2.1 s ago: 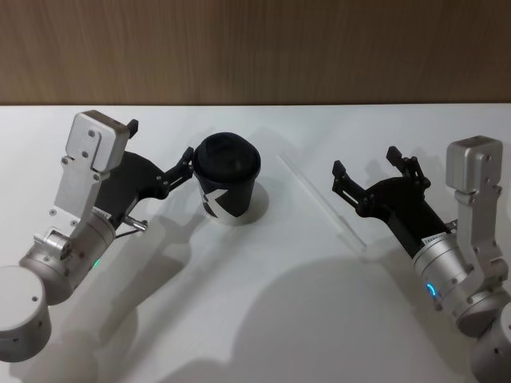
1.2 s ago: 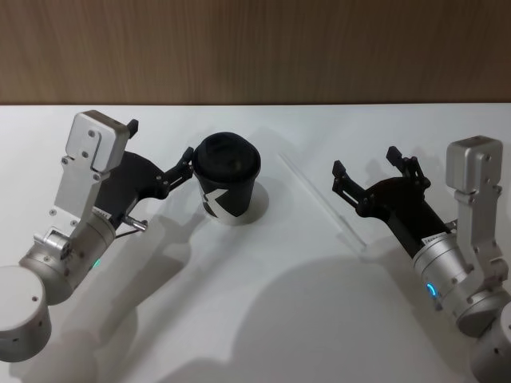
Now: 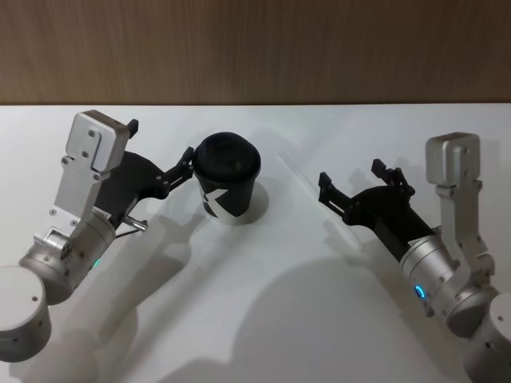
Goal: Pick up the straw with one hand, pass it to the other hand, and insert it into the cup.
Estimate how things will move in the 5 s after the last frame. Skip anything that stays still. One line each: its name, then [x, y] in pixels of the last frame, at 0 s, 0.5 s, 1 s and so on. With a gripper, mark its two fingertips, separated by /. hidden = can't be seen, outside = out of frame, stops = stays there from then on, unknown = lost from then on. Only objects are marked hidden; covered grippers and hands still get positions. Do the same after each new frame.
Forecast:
translucent white straw: [323, 200] [323, 200] [323, 200] [323, 200] [323, 200] [323, 200] [323, 200] [322, 201] [317, 204] [316, 201] [325, 164]
robot's right gripper: [324, 173]/[376, 159] [314, 193]/[363, 175] [317, 210]/[363, 188] [323, 215]/[368, 194] [323, 221]/[367, 200] [322, 228]/[364, 207] [330, 226]/[354, 214] [334, 226]/[346, 220] [334, 226]/[339, 224] [332, 224]/[334, 223] [350, 189]/[351, 189]

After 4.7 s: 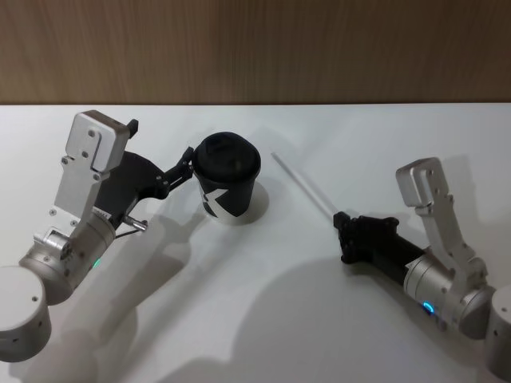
translucent white straw: [319, 199] [329, 140] [331, 86] [295, 56] [265, 52] [256, 51] stops
robot's left gripper: [135, 122]/[189, 150] [135, 122]/[189, 150] [135, 122]/[189, 150] [135, 122]/[189, 150] [135, 122]/[189, 150] [130, 118]/[185, 145] [123, 87]/[180, 115] [133, 70]/[185, 97] [157, 59]/[197, 83] [188, 41]/[212, 52] [216, 11]/[221, 1]
robot's right gripper: [337, 215]/[338, 215] [358, 166]/[360, 165] [353, 112]/[355, 111] [314, 79]/[316, 78] [288, 74]/[289, 72] [280, 73]/[281, 71] stops

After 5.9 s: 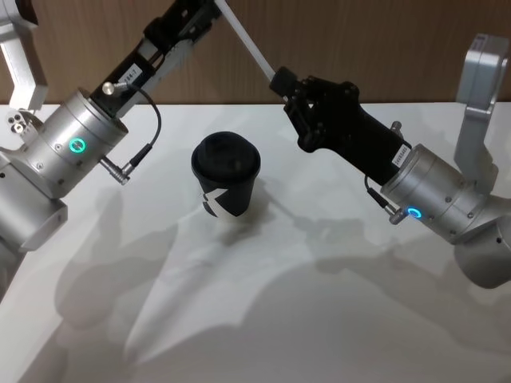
translucent white straw: [253, 50] [253, 50] [253, 50] [253, 50] [254, 51] [250, 51] [238, 50] [227, 49] [221, 65] [214, 73] [213, 77]
robot's left gripper: outside [235, 7]/outside [238, 4]/outside outside outside outside outside outside [216, 21]/[218, 22] [214, 40]/[216, 41] [215, 49]/[217, 50]
robot's right gripper: [277, 72]/[278, 70] [277, 72]/[278, 70] [277, 72]/[278, 70] [277, 72]/[278, 70] [277, 72]/[278, 70] [264, 76]/[282, 59] [255, 85]/[291, 52] stops

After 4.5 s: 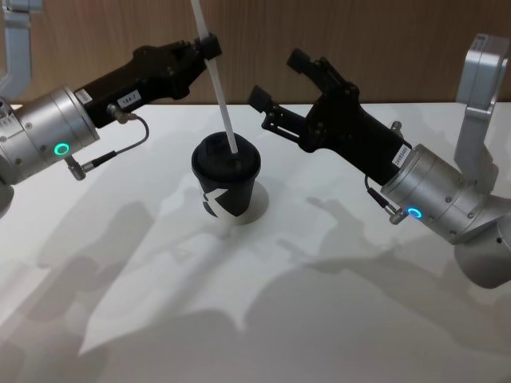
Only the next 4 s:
translucent white straw: [214, 73] [213, 77] [215, 78] [218, 79] [220, 81] [222, 84] [226, 91] [232, 125] [230, 150]
robot's left gripper: [214, 40]/[216, 41] [215, 49]/[217, 50] [221, 52]/[223, 53] [221, 51]/[222, 52] [223, 58]/[225, 59] [225, 65]/[227, 66] [232, 79]/[234, 80] [231, 78]/[244, 88] [200, 80]/[229, 102]

